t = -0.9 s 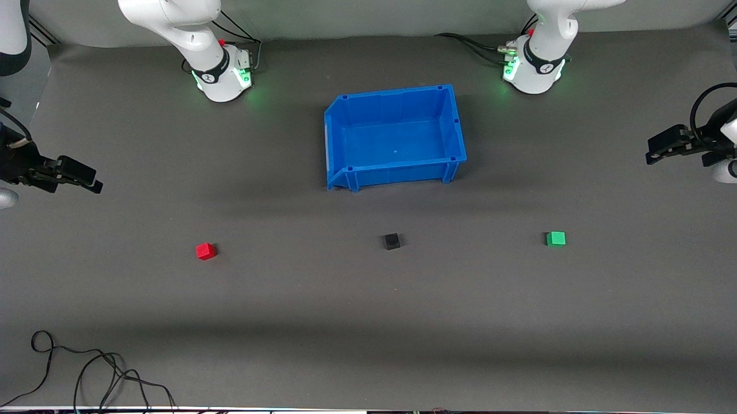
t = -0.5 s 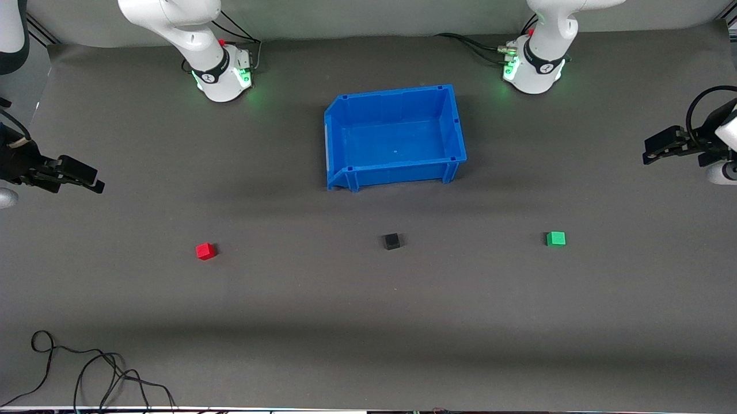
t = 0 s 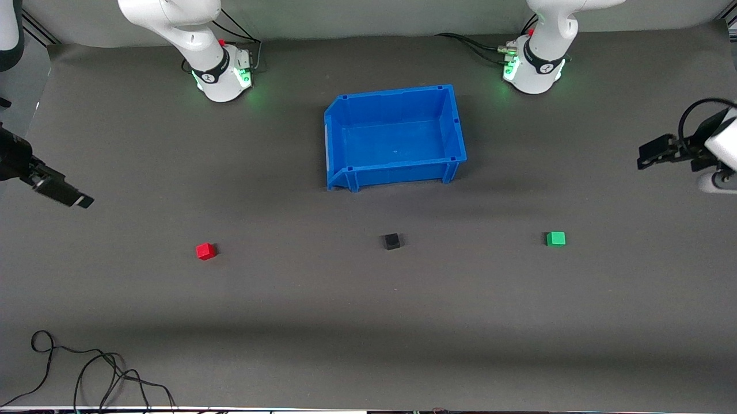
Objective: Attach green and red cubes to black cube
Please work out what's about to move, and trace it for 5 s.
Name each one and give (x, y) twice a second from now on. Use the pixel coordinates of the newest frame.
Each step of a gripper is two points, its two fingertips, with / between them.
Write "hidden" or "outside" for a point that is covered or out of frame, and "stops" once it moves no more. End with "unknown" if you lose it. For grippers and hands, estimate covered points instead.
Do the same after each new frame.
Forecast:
red cube: (205, 251) (205, 251) (205, 251) (205, 251) (205, 251) (205, 254) (208, 259) (243, 266) (314, 261) (356, 258) (373, 249)
green cube: (555, 239) (555, 239) (555, 239) (555, 239) (554, 240) (548, 246) (535, 250) (494, 247) (445, 240) (423, 240) (413, 238)
robot's left gripper: (640, 166)/(689, 167) (603, 211)/(643, 213) (554, 232)/(588, 235) (541, 241)/(565, 245) (547, 244)/(561, 246) (552, 251)/(564, 251) (534, 261)/(545, 255) (498, 258)/(503, 246) (445, 250)/(444, 238) (428, 248)/(426, 236) (416, 244)/(414, 232)
robot's right gripper: (64, 181)/(90, 204) (104, 184)/(106, 222) (158, 214)/(157, 248) (184, 231)/(186, 260) (196, 241)/(199, 269) (203, 246)/(206, 265) (203, 255)/(204, 266) (240, 263)/(240, 277) (317, 257)/(319, 270) (355, 254)/(359, 266) (374, 244)/(379, 255)

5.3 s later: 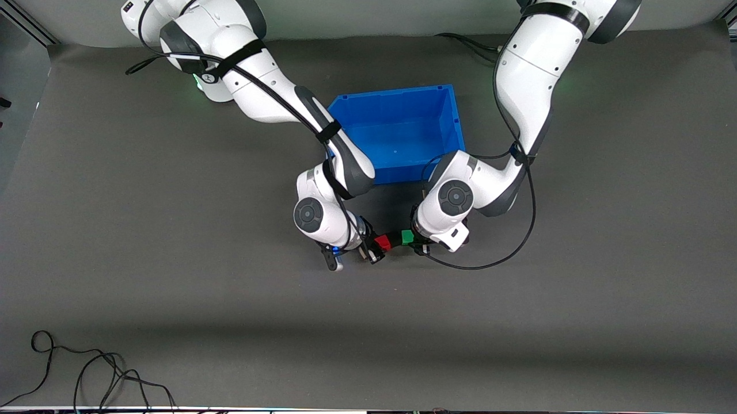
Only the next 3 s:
robot's left gripper: (413, 244)/(411, 232) (413, 250)/(410, 228) (454, 260)/(459, 228) (514, 244)/(535, 215) (562, 228)/(597, 215) (597, 181)/(640, 181) (610, 168)/(652, 169)
robot's right gripper: (378, 240)/(383, 251) (372, 241)/(380, 264) (320, 256)/(327, 289) (225, 229)/(243, 261) (120, 200)/(151, 223) (50, 185)/(89, 194) (43, 192)/(85, 194)

